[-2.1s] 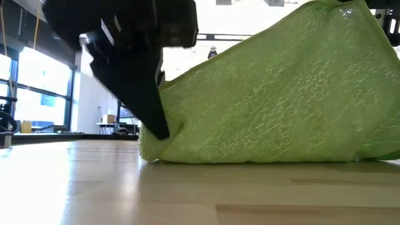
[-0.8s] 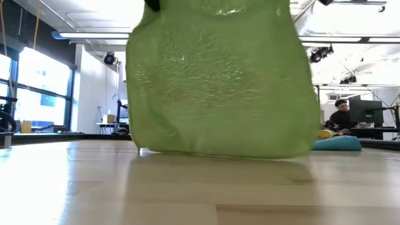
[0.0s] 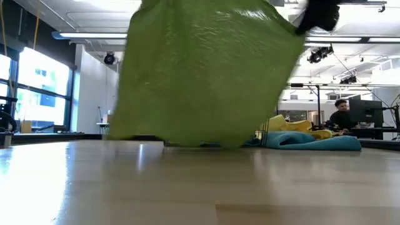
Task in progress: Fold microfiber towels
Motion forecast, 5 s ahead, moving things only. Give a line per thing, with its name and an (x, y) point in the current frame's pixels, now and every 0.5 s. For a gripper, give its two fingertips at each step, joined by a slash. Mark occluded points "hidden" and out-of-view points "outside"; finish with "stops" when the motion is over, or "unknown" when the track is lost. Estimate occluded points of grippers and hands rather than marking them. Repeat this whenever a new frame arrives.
green microfiber towel: (202, 69) (241, 84) (194, 100) (191, 134) (186, 145) (184, 151) (182, 158) (181, 162) (181, 162) (182, 162) (190, 161)
robot's left gripper: outside outside (50, 44)/(49, 43) (79, 128)/(79, 128) (97, 133)/(97, 133) (100, 134)/(90, 135) (83, 130)/(72, 136) (120, 81)/(112, 76) (109, 35)/(101, 16) (107, 34)/(99, 15) (106, 34)/(99, 15)
robot's right gripper: (297, 34)/(297, 34) (396, 34)/(396, 34) (385, 53)/(385, 53) (303, 97)/(303, 97) (291, 123)/(290, 123) (294, 123)/(294, 126) (296, 117)/(297, 124) (277, 128)/(274, 126) (260, 135)/(258, 127) (261, 145)/(260, 143) (270, 148)/(270, 147)

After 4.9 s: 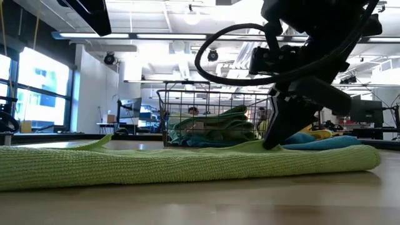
green microfiber towel: (185, 162) (209, 159) (225, 159) (241, 159) (250, 159) stops
robot's left gripper: (106, 34)/(100, 15) (105, 35)/(98, 15) (107, 34)/(101, 16) (119, 34)/(116, 17) (174, 83)/(180, 80) (154, 131)/(153, 143) (149, 113)/(149, 124) (186, 121)/(186, 131) (144, 121)/(138, 133) (159, 84)/(154, 91) (170, 134)/(164, 143)
robot's right gripper: (266, 147)/(266, 147) (288, 130)/(288, 130) (305, 118)/(305, 118) (335, 132)/(335, 132) (332, 131)/(332, 131) (334, 132)/(334, 132) (334, 131)/(334, 131) (327, 129)/(327, 129) (328, 129)/(328, 129) (336, 128)/(336, 128) (363, 82)/(372, 95)

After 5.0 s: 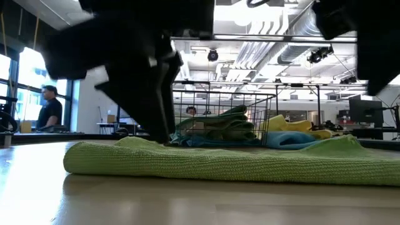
green microfiber towel: (249, 162) (247, 164) (246, 166) (249, 167) (277, 167) (341, 165) (345, 154) (321, 145) (306, 147) (293, 151) (281, 154)
robot's left gripper: (170, 134)/(164, 143) (167, 158)/(159, 169) (167, 164)/(157, 174) (175, 164)/(167, 174) (168, 157)/(160, 163) (171, 104)/(171, 94) (180, 37)/(182, 13) (180, 31)/(182, 7) (165, 42)/(164, 22) (158, 46)/(155, 26) (155, 47)/(151, 27)
robot's right gripper: (363, 82)/(372, 95) (393, 120)/outside (363, 154)/outside (359, 169)/(383, 178) (375, 171)/(376, 171) outside (372, 115)/(372, 115) (284, 79)/(284, 79) (262, 103)/(262, 103) (251, 107)/(255, 112) (246, 68)/(265, 100)

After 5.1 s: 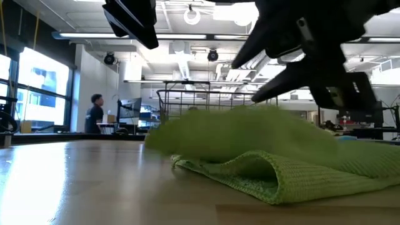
robot's left gripper: (153, 46)/(150, 27) (137, 39)/(128, 16) (138, 38)/(127, 15) (139, 37)/(130, 15) (137, 35)/(126, 11) (123, 33)/(108, 8) (166, 67)/(163, 49) (203, 100)/(216, 82) (189, 82)/(189, 52) (141, 57)/(116, 6) (175, 79)/(169, 46)
robot's right gripper: (235, 73)/(253, 101) (274, 79)/(293, 106) (287, 73)/(293, 98) outside (242, 62)/(251, 81) (357, 41)/(331, 99) (308, 74)/(296, 103) (375, 108)/(347, 123) (398, 63)/(348, 93) (395, 32)/(322, 64) outside/(340, 95)

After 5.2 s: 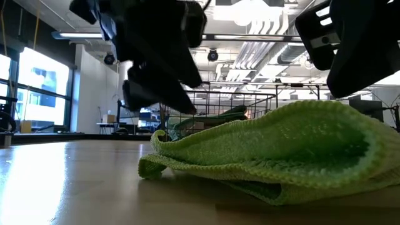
green microfiber towel: (284, 152) (284, 154) (286, 171) (289, 163) (291, 152) (284, 152) (284, 150) (280, 150) (276, 150) (273, 151) (273, 156)
robot's left gripper: (192, 112)/(199, 90) (173, 160)/(187, 142) (160, 166)/(177, 146) (167, 175)/(175, 167) (203, 132)/(204, 131) (214, 102)/(214, 102) (224, 102)/(224, 102) (206, 132)/(207, 131) (200, 117)/(203, 107) (233, 83)/(234, 66) (202, 91)/(205, 82)
robot's right gripper: outside/(341, 95) outside/(335, 113) outside/(338, 163) outside/(337, 175) (335, 105)/(300, 107) (346, 115)/(316, 115) (346, 68)/(326, 77) (311, 92)/(305, 97) (309, 121)/(308, 124) (321, 141)/(311, 138) (288, 122)/(283, 121)

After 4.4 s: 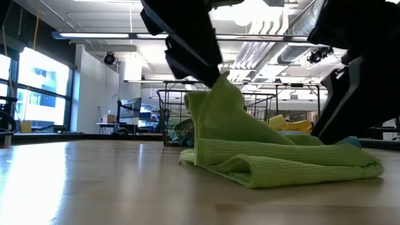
green microfiber towel: (273, 150) (273, 155) (273, 157) (273, 158) (275, 161) (279, 167) (267, 160) (271, 141) (266, 150) (258, 166) (251, 172)
robot's left gripper: (220, 88)/(219, 68) (196, 97)/(199, 92) (237, 91)/(247, 78) (233, 144)/(243, 146) (227, 173)/(228, 173) (234, 170)/(234, 170) (206, 175)/(203, 182) (228, 135)/(228, 135) (213, 144)/(213, 143) (207, 148)/(205, 141) (173, 159)/(157, 169)
robot's right gripper: (323, 143)/(314, 141) (290, 99)/(284, 102) (279, 143)/(274, 138) (280, 146)/(274, 141) (275, 144)/(270, 139) (270, 145)/(266, 141) (271, 146)/(266, 142) (267, 147)/(264, 143) (266, 144)/(263, 144) (281, 162)/(275, 158) (272, 168)/(266, 165)

